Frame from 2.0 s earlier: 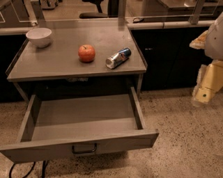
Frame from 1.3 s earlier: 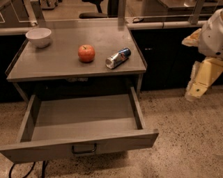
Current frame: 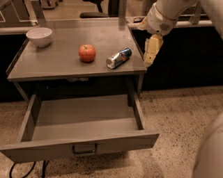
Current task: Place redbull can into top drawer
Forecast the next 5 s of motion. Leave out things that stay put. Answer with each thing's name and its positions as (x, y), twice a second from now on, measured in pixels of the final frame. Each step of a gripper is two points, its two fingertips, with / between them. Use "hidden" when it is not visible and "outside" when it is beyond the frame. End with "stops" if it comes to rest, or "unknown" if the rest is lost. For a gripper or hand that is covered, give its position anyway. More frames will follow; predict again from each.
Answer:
blue and silver Red Bull can: (118, 58) (118, 58) (118, 58) (118, 58) (118, 58) (118, 58) (118, 58) (118, 58) (117, 56) (116, 55) (116, 54)
robot gripper: (138, 27)/(146, 66) (131, 26)/(143, 63) (125, 24)/(139, 60) (120, 23)/(135, 58) (118, 22)/(133, 58) (114, 24)/(128, 60) (104, 32)/(120, 65) (104, 36)/(119, 69) (104, 41)/(116, 67) (105, 46)/(113, 64) (105, 47)/(111, 62)

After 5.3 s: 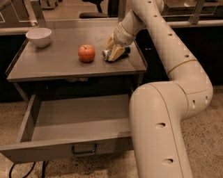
blue and silver Red Bull can: (116, 53) (122, 46) (131, 37) (134, 39) (132, 46) (126, 72) (120, 96) (116, 98) (94, 99) (79, 109) (82, 111)
robot gripper: (105, 48)/(109, 61) (109, 41)/(114, 55) (115, 30)/(120, 47) (117, 32)/(122, 51) (115, 38)/(120, 57) (110, 66)/(115, 85) (105, 92)/(111, 111) (101, 93)/(108, 112) (80, 95)/(86, 113) (66, 105)/(72, 123) (69, 107)/(76, 124)

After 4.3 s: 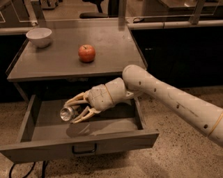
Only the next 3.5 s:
blue and silver Red Bull can: (78, 108) (81, 111) (85, 113) (87, 115) (89, 119) (91, 123) stops
robot gripper: (64, 105)/(71, 122) (68, 107)/(75, 124) (72, 109)/(78, 125) (74, 110)/(80, 126) (76, 114)/(81, 129) (78, 117)/(83, 132) stops

